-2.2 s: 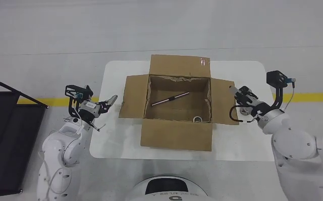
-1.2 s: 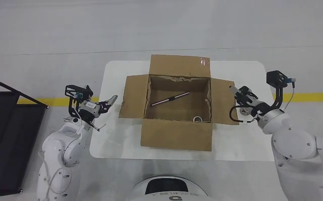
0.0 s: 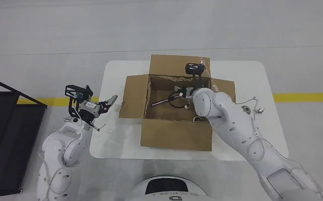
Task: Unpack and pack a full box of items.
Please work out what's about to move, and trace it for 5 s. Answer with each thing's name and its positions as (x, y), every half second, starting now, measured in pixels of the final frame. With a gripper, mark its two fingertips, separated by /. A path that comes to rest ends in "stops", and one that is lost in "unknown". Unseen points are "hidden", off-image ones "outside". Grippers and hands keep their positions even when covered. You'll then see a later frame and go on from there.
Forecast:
metal rod with black band: (171, 99) (171, 99) (171, 99) (171, 99) (171, 98) (172, 98) (175, 100) (176, 105) (177, 108) stops
robot's right gripper: (173, 87)/(200, 88) (171, 91)/(196, 94) (171, 94)/(192, 96) (176, 93)/(195, 96) (173, 95)/(193, 95) (172, 98)/(191, 97) (170, 96)/(193, 97) (171, 99)/(189, 98) (172, 95)/(189, 97) (180, 100)/(197, 105) (178, 104)/(190, 106)

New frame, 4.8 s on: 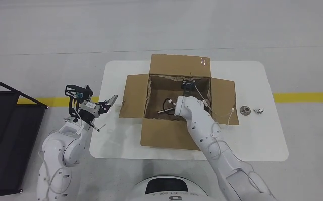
metal rod with black band: (177, 107) (182, 107) (182, 106) (181, 105) (181, 104) (190, 97) (203, 86) (259, 95) (255, 110) (253, 119) (253, 120)
robot's right gripper: (177, 103)/(194, 107) (182, 103)/(186, 104) (189, 102)/(189, 102) (177, 105)/(188, 107) (179, 106)/(185, 107) (183, 100)/(185, 100) (201, 83)/(203, 84) (261, 93)/(261, 94) (262, 113)/(263, 115) (254, 115)/(255, 117) (254, 117)/(254, 119)

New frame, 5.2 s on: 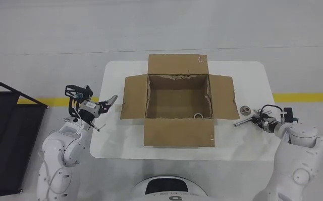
metal ring: (198, 117) (198, 117) (198, 117) (198, 117) (198, 117) (198, 117) (198, 117) (198, 117) hidden (199, 126) (199, 126)
open cardboard box: (179, 98) (179, 98) (179, 98) (179, 98) (179, 98) (179, 98) (179, 98) (179, 98) (179, 105) (179, 108) (179, 108)
robot's right gripper: (255, 117)/(255, 119) (254, 113)/(256, 120) (253, 112)/(255, 120) (257, 108)/(260, 129) (260, 89)/(265, 108) (191, 80)/(213, 88) (173, 83)/(198, 89) (168, 104)/(193, 105) (166, 120)/(192, 116) (171, 124)/(197, 122) (168, 120)/(193, 118)

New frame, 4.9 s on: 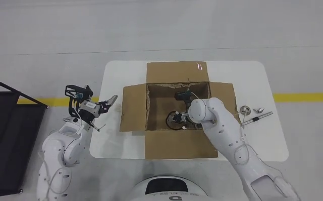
metal ring: (199, 126) (199, 126) (199, 126) hidden hidden hidden hidden (197, 126) hidden hidden (187, 122)
robot's right gripper: (168, 120)/(193, 118) (168, 120)/(193, 118) (168, 120)/(193, 118) (170, 124)/(195, 123) (174, 121)/(199, 122) (171, 122)/(196, 123) (171, 120)/(195, 121) (170, 118)/(195, 121) (170, 117)/(187, 119) (183, 118)/(195, 120) (183, 116)/(192, 118)

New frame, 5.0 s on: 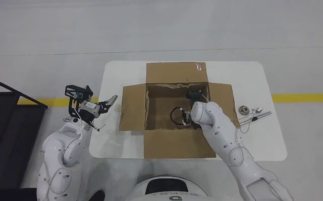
metal ring: (187, 122) (187, 126) (187, 128) (185, 124) (185, 124) (198, 120) (217, 125) (232, 130) (245, 131) (257, 132) (255, 134)
robot's right gripper: (183, 116)/(192, 118) (183, 121)/(195, 124) (185, 124)/(196, 125) (186, 122)/(195, 122) (188, 121)/(189, 121) (196, 115)/(197, 115) (227, 127)/(227, 127) (227, 128)/(227, 128) (267, 131)/(267, 131) (266, 133)/(266, 133) (258, 131)/(260, 135)

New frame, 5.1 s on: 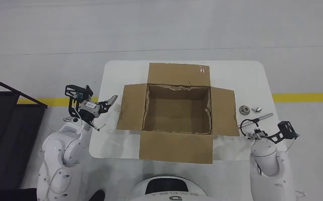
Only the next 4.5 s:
metal ring: (254, 135) (255, 134) (255, 134) hidden hidden (251, 133) (251, 133) (251, 133) (251, 133) (260, 131)
robot's right gripper: (259, 129)/(261, 133) (255, 123)/(259, 136) (237, 124)/(245, 142) (213, 119)/(225, 134) (222, 104)/(231, 125) (248, 111)/(249, 134) (263, 122)/(270, 146) (255, 130)/(262, 142) (253, 130)/(260, 140) (260, 133)/(260, 133)

